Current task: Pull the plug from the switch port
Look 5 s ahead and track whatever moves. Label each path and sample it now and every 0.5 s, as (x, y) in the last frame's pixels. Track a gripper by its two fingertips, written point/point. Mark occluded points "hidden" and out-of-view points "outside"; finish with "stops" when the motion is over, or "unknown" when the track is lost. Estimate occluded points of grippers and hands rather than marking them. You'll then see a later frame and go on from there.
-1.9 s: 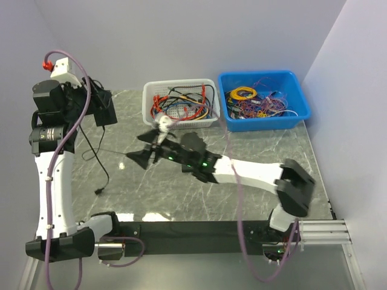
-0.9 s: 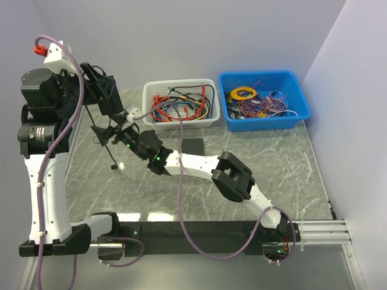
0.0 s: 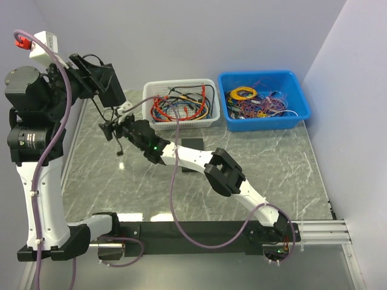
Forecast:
black power adapter with cord: (110, 86) (108, 89) (100, 74) (114, 70) (149, 87) (163, 108) (172, 109) (180, 111) stops
robot's left gripper: (98, 71)/(112, 68) (95, 74)/(110, 71) (81, 58)/(98, 57) (95, 47)/(111, 47) (152, 87)/(164, 87) (161, 99)/(172, 101) (158, 90)/(173, 93) (170, 101)/(184, 105) (193, 133)/(207, 139) (201, 136)/(203, 137) (198, 119)/(198, 119)
robot's right gripper: (99, 125)/(114, 115) (117, 137)/(123, 132) (139, 75)/(147, 73) (161, 36)/(170, 36) (172, 87)/(178, 87) (175, 106)/(183, 105) (191, 88)/(201, 88) (209, 91)/(217, 92) (217, 98)/(225, 97) (220, 88)/(227, 87) (216, 92)/(224, 93)

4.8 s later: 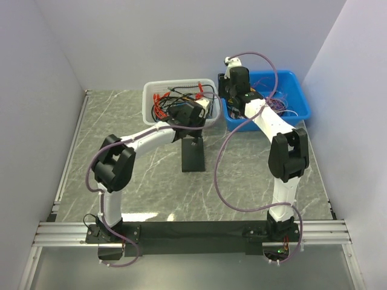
robot's left gripper: (201, 132)/(201, 132) (176, 90)/(176, 90) (161, 103)/(173, 104) (160, 98)/(178, 100) (161, 98)/(179, 100) (160, 101)/(178, 103) (158, 102)/(176, 106) (158, 104)/(176, 109) (159, 104)/(176, 108) (153, 101)/(171, 104) (133, 107)/(153, 109)
robot's right gripper: (219, 90)/(227, 89) (211, 89)/(218, 92) (205, 78)/(212, 85) (206, 70)/(210, 78) (214, 65)/(214, 65) (214, 73)/(218, 79) (213, 69)/(223, 67) (213, 76)/(221, 70) (221, 73)/(221, 73) (198, 52)/(198, 52) (178, 86)/(178, 86)

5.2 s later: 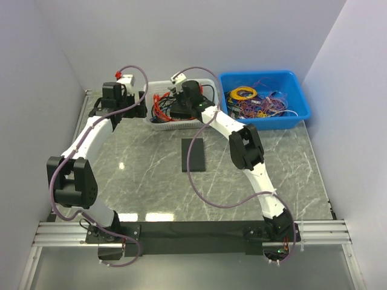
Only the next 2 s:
robot's left gripper: (128, 109)/(147, 110) (129, 109)/(148, 109) (116, 115)/(136, 115) (102, 145)/(123, 146) (105, 152)/(125, 153)
robot's right gripper: (179, 101)/(183, 99) (180, 99)/(195, 89) (236, 120)/(255, 122) (258, 150)/(275, 159) (263, 152)/(276, 164)

